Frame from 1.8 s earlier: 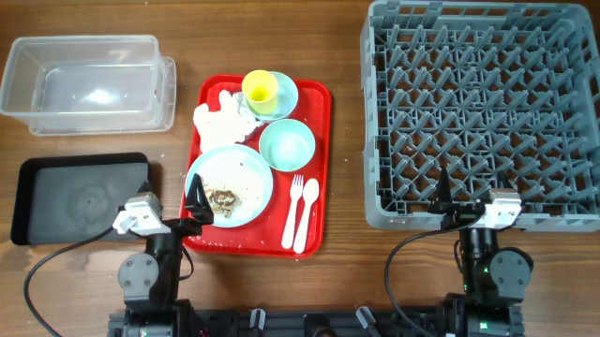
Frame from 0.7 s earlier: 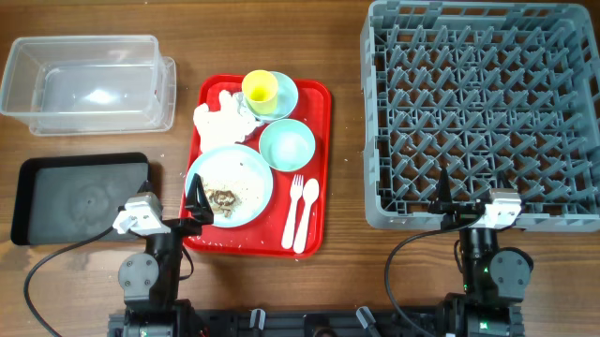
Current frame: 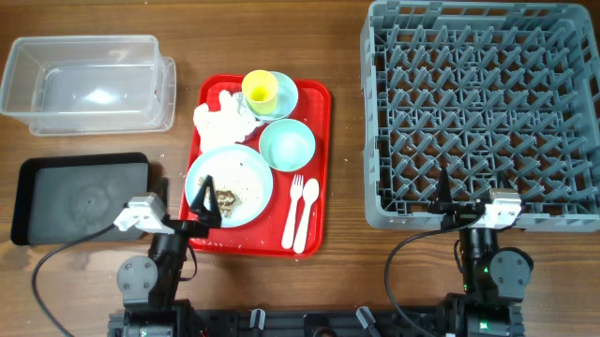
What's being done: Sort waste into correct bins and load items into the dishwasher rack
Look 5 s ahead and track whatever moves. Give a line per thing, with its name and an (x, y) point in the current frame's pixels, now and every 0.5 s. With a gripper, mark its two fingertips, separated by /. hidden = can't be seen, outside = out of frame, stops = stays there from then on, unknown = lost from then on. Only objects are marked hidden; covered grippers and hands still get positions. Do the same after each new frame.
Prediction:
crumpled white tissue: (240, 115) (240, 115) (240, 115) (240, 115) (240, 115) (240, 115) (230, 102) (188, 62) (146, 73) (106, 98) hidden
robot's left gripper: (162, 177)/(205, 175) (206, 174)/(230, 181) (185, 132)/(224, 113) (196, 130)/(217, 119) (210, 120)/(236, 112) (226, 120)/(226, 120) (221, 99)/(221, 99) (187, 62)/(187, 62) (84, 65)/(84, 65) (91, 80)/(116, 44) (205, 117)/(229, 107)

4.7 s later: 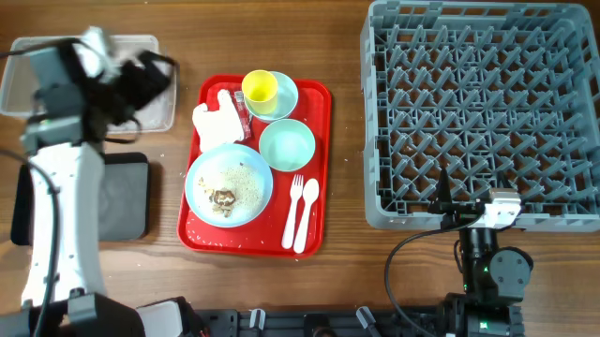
white paper napkin: (217, 123) (220, 122) (223, 120) (210, 104) (174, 66) (125, 82) (94, 99) stops
robot's left gripper: (148, 86)/(175, 64) (207, 126)/(226, 117) (213, 132)/(222, 127) (216, 130)/(216, 130) (174, 67)/(174, 67) (61, 61)/(61, 60) (89, 70)/(109, 43) (202, 104)/(222, 93) (218, 127)/(239, 118) (225, 127)/(239, 123) (229, 126)/(229, 126)

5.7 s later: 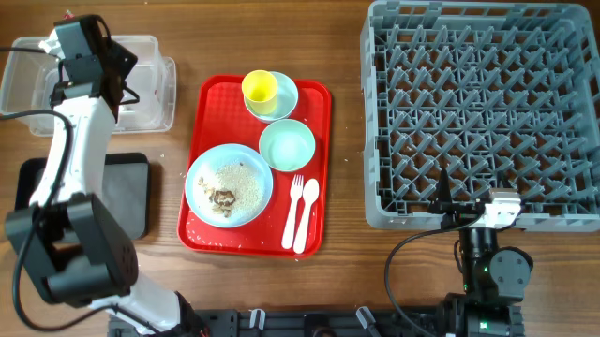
red wrapper: (79, 36) hidden (121, 81) stops
light blue plate: (229, 185) (229, 185) (229, 185) (229, 185) (229, 185) (229, 185) (229, 186) (228, 194) (222, 202) (214, 193) (206, 184)
rice and food scraps: (227, 193) (227, 193) (227, 193) (227, 193) (227, 193) (227, 193) (228, 193) (226, 203) (219, 213) (210, 204) (201, 195)
robot's left gripper: (112, 59)/(112, 59) (100, 87)/(116, 56) (152, 132)/(180, 104) (234, 190)/(262, 182) (257, 204)/(276, 201) (258, 190)/(275, 186) (260, 193)/(274, 191) (269, 200)/(274, 200) (263, 200)/(263, 200) (260, 186)/(260, 186) (256, 181)/(256, 181)

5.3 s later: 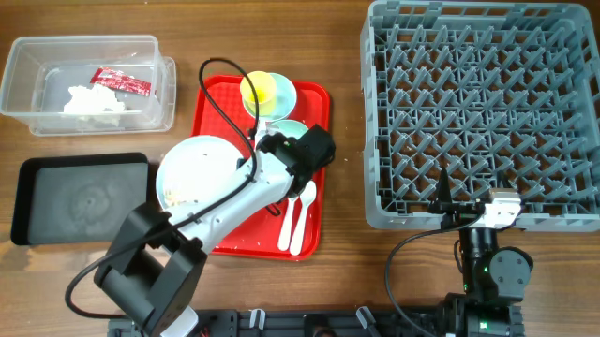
light blue plate: (202, 179) (151, 161) (100, 148) (91, 158) (82, 161) (82, 163) (73, 168) (70, 164) (71, 157) (144, 164) (206, 205)
rice and food scraps: (195, 190) (146, 172) (99, 160) (100, 185) (97, 208) stops
robot's left gripper: (246, 177)/(246, 177) (193, 145)/(193, 145) (137, 121)/(137, 120) (94, 110)/(95, 109) (71, 122)/(71, 122) (65, 137)/(65, 137) (53, 143)/(53, 143) (47, 138)/(47, 138) (46, 136)/(46, 136) (124, 137)/(124, 137) (223, 171)/(223, 171)

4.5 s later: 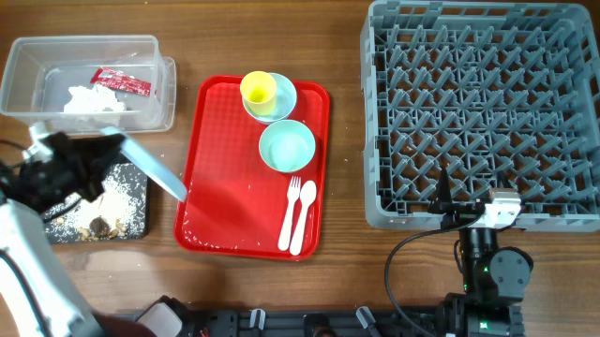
light blue plate: (144, 164) (206, 205) (227, 207) stops
robot's left gripper: (124, 137)/(124, 137) (223, 171)/(223, 171) (252, 186)/(268, 177) (158, 182)/(189, 141) (94, 233)/(112, 180) (82, 212)/(94, 160) (59, 239)/(60, 186) stops
robot's right gripper: (444, 170)/(497, 172) (444, 170)/(497, 172) (444, 170)/(497, 172) (444, 170)/(497, 172) (444, 169)/(496, 171) (443, 175)/(439, 167) (421, 133)/(437, 117) (260, 157)/(299, 133) (210, 184)/(251, 154) (247, 156)/(278, 146) (256, 152)/(277, 146)

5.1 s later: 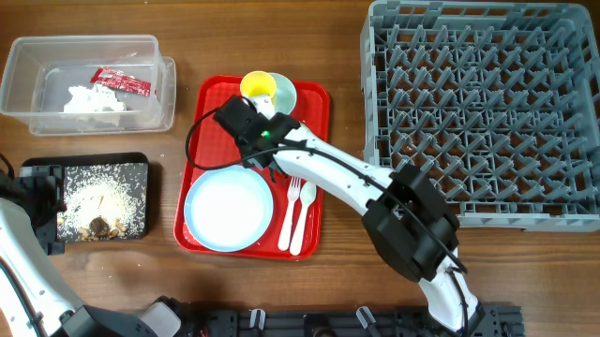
mint green bowl: (287, 146) (287, 146) (287, 146) (284, 149) (367, 77) (456, 45) (437, 38) (445, 44) (450, 57) (455, 71) (458, 79)
robot's right gripper: (255, 147)/(276, 142) (255, 149)/(271, 145) (260, 156)/(272, 153) (259, 153)/(259, 152) (342, 67)/(342, 67) (446, 33)/(447, 33) (444, 24)/(444, 24) (451, 28)/(451, 28) (465, 44)/(465, 54) (516, 29)/(526, 48) (447, 59)/(450, 61)

